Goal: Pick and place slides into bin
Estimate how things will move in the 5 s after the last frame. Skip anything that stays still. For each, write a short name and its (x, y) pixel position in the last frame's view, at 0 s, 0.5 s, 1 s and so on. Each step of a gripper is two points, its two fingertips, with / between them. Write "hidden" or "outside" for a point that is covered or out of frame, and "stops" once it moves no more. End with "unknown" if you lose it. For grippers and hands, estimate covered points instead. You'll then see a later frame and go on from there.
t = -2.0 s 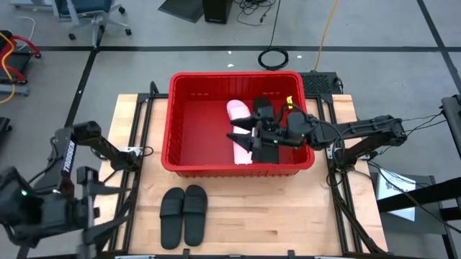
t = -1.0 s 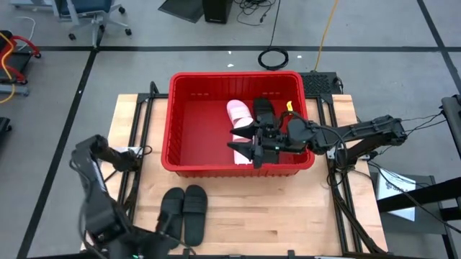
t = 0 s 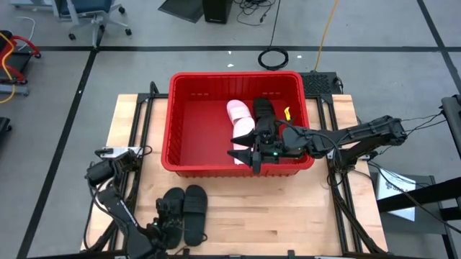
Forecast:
black slide sandal: (172, 218) (172, 218) (170, 217) (161, 226) (145, 226) (124, 182) (138, 121) (160, 81) (185, 82) (205, 95) (215, 107)
robot's left gripper: (174, 206)/(174, 218) (175, 191)/(176, 201) (175, 197)/(175, 197) (168, 206)/(168, 206) (177, 204)/(177, 205) (148, 155)/(147, 156) (145, 82)/(146, 82) (151, 50)/(151, 51) (186, 58)/(187, 58) (206, 79)/(206, 79) (223, 87)/(223, 88)
robot's right gripper: (229, 149)/(231, 139) (229, 149)/(231, 139) (229, 147)/(232, 137) (229, 147)/(232, 137) (229, 147)/(232, 136) (235, 134)/(234, 123) (236, 132)/(235, 121) (237, 116)/(237, 106) (244, 84)/(245, 77) (245, 75)/(246, 68) (265, 66)/(265, 58)

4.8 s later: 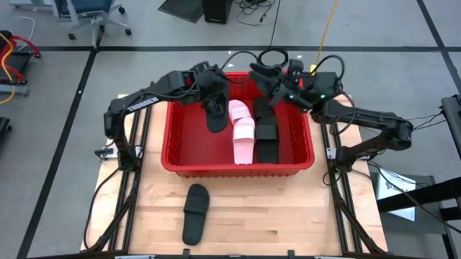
black slide sandal: (216, 104) (214, 110) (212, 116) (211, 120) (215, 117) (216, 118) stops
robot's left gripper: (218, 85)/(218, 85) (217, 98)/(217, 98) (215, 105)/(215, 105) (216, 109)/(216, 110) (217, 101)/(218, 105) (221, 97)/(223, 107) (221, 106)/(222, 117) (219, 98)/(223, 110) (201, 114)/(204, 129) (191, 173)/(187, 189) (189, 204)/(184, 218)
robot's right gripper: (255, 69)/(254, 62) (274, 65)/(274, 57) (270, 67)/(270, 60) (271, 64)/(271, 58) (271, 63)/(272, 57) (271, 64)/(272, 58) (271, 64)/(271, 58) (270, 65)/(271, 59) (266, 66)/(268, 59) (256, 70)/(258, 65) (256, 71)/(257, 66)

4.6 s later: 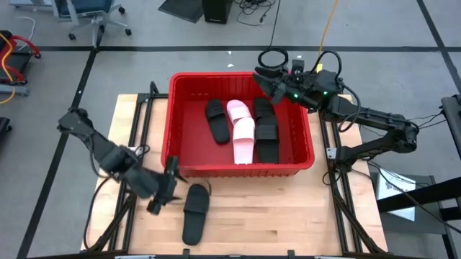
black slide sandal: (195, 214) (195, 214) (195, 214) (194, 211) (189, 210) (182, 212) (191, 162) (200, 123) (211, 121) (216, 132) (216, 140)
robot's left gripper: (188, 184)/(183, 199) (190, 207)/(185, 221) (197, 206)/(194, 219) (197, 192)/(196, 204) (196, 196)/(196, 197) (192, 205)/(192, 205) (194, 123)/(194, 123) (199, 90)/(199, 90) (213, 100)/(213, 100) (217, 116)/(217, 117) (216, 128)/(216, 128)

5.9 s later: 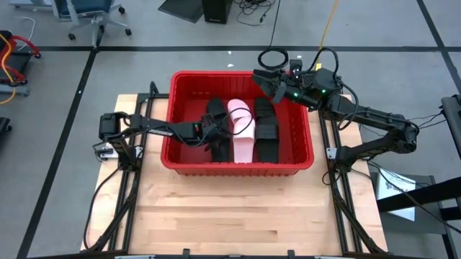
robot's left gripper: (223, 130)/(224, 133) (221, 128)/(224, 137) (222, 124)/(226, 138) (216, 116)/(222, 129) (208, 101)/(215, 115) (208, 100)/(215, 114) (208, 96)/(215, 111) (198, 78)/(204, 94) (179, 79)/(182, 97) (174, 79)/(173, 97) (161, 79)/(158, 96)
robot's right gripper: (255, 72)/(256, 68) (255, 72)/(256, 68) (255, 72)/(256, 67) (256, 71)/(257, 65) (259, 68)/(259, 63) (258, 69)/(259, 64) (260, 70)/(259, 64) (267, 73)/(263, 64) (294, 71)/(288, 59) (301, 72)/(294, 60) (306, 85)/(298, 71)

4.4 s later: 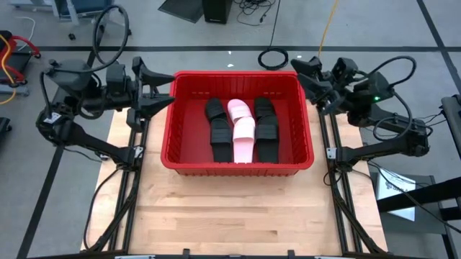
robot's left gripper: (173, 78)/(173, 96) (165, 80)/(163, 96) (159, 78)/(155, 93) (149, 77)/(147, 94) (133, 82)/(130, 100) (144, 99)/(143, 114) (151, 114)/(149, 127) (165, 126)/(164, 137) (172, 132)/(171, 142) (176, 135)/(175, 146) (171, 129)/(171, 141)
robot's right gripper: (305, 71)/(297, 58) (306, 85)/(297, 70) (304, 86)/(296, 73) (322, 88)/(310, 73) (355, 89)/(342, 74) (353, 111)/(340, 95) (347, 122)/(335, 108) (337, 130)/(327, 118) (299, 142)/(294, 131) (290, 148)/(287, 136) (288, 149)/(289, 135)

